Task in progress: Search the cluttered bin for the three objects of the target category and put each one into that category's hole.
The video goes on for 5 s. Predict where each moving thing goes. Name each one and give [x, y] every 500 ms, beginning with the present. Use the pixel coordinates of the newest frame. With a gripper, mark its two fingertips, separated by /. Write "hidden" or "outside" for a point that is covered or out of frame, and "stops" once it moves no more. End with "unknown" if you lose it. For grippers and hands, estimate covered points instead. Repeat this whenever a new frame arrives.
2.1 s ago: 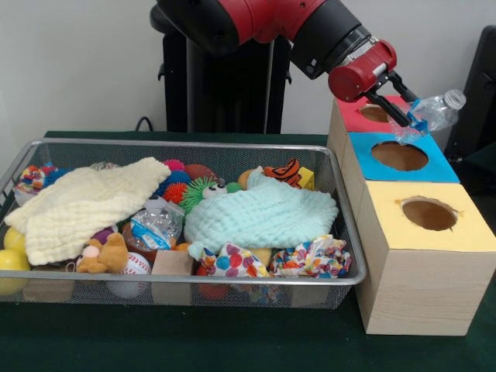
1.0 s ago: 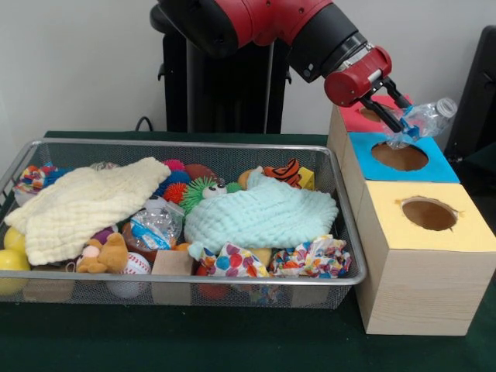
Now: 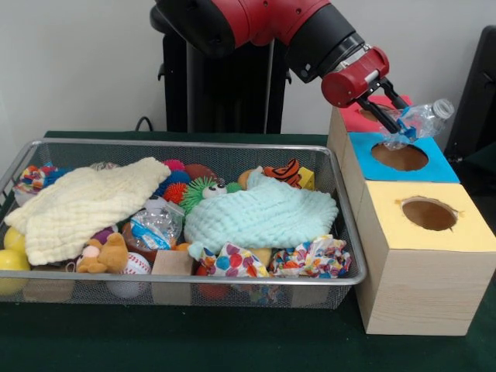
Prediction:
clear crushed plastic bottle: [416, 124] [415, 124] [415, 124] [408, 147] hidden hidden hidden hidden hidden hidden hidden
gripper: [409, 117]/[401, 125] [408, 117]/[400, 125] [408, 117]/[400, 125] [414, 111]/[401, 124] [416, 109]/[403, 122] [415, 110]/[402, 122] [404, 125]/[385, 138] [390, 132]/[368, 144] [380, 133]/[356, 144] [335, 164]/[307, 172] [273, 179]/[243, 181]

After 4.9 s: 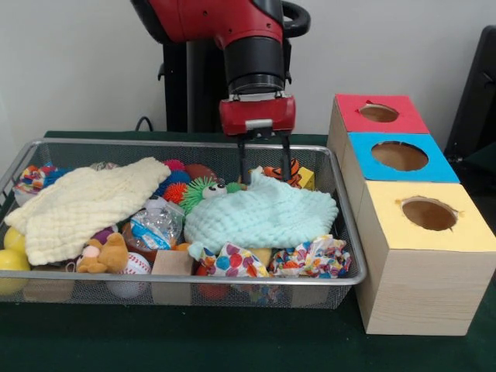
clear crushed plastic bottle: [155, 226] [155, 226] [155, 226] [155, 226] [155, 226] [155, 226] [155, 226] [154, 227] [148, 231] [145, 234] [146, 234]
gripper: [285, 179]/[256, 181] [227, 181]/[197, 181] [195, 183]/[166, 180] [192, 183]/[164, 179] [196, 184]/[169, 179] [202, 188]/[176, 183] [202, 188]/[176, 183] [193, 193]/[167, 188] [179, 210]/[154, 205] [170, 220]/[144, 215] [170, 221]/[144, 215]

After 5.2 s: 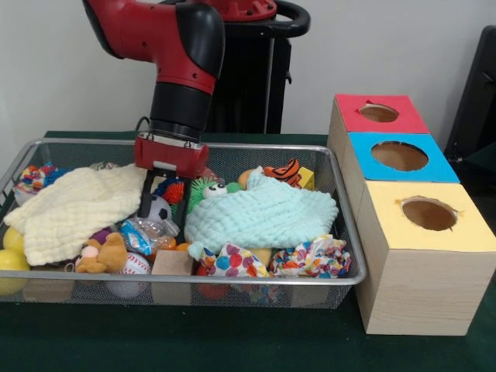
gripper: [173, 220]/[147, 215] [184, 218]/[157, 211] [180, 215]/[154, 207] [165, 210]/[139, 201] [159, 208]/[133, 199] [150, 213]/[124, 203] [147, 213]/[120, 204] [151, 213]/[124, 205] [169, 215]/[141, 209] [174, 216]/[146, 211] [181, 217]/[154, 211]

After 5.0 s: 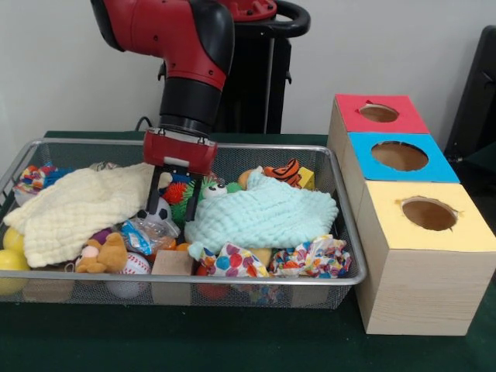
gripper: [179, 217]/[152, 211] [191, 216]/[164, 211] [182, 212]/[155, 204] [172, 209]/[146, 200] [172, 209]/[145, 200] [172, 208]/[146, 200] [172, 212]/[145, 204] [173, 221]/[146, 213] [184, 223]/[158, 216] [206, 224]/[179, 217] [200, 226]/[173, 218]

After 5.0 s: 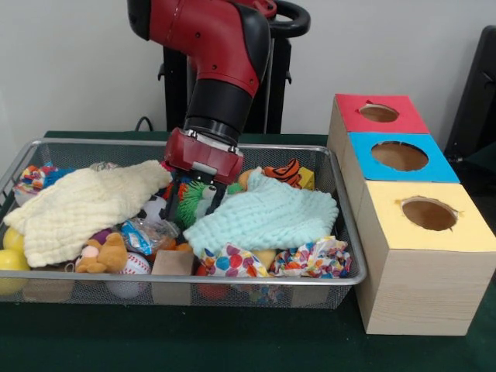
gripper: [199, 226]/[172, 218] [183, 224]/[157, 215] [180, 223]/[154, 213] [177, 222]/[151, 213] [162, 219]/[136, 208] [156, 218]/[130, 207] [147, 218]/[121, 208] [150, 221]/[124, 212] [150, 221]/[124, 212] [150, 221]/[124, 212] [155, 221]/[128, 212]

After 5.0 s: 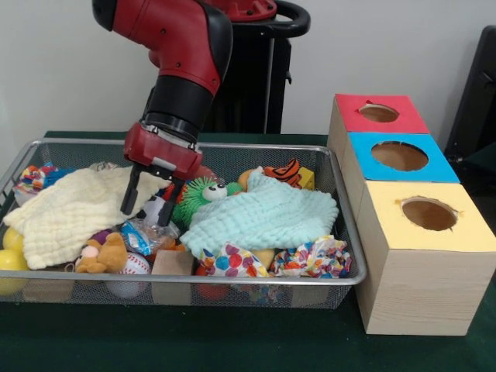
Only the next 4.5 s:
clear crushed plastic bottle: [147, 235] [147, 235] [147, 235] [147, 235] [147, 235] [147, 235] [147, 235] [146, 235] [142, 235] [134, 234]
gripper: [154, 221]/[128, 212] [161, 222]/[134, 213] [170, 224]/[144, 216] [178, 222]/[153, 216] [182, 223]/[156, 217] [201, 228]/[177, 222] [201, 230]/[178, 224] [190, 233]/[166, 226] [172, 238]/[147, 229] [155, 237]/[130, 224]

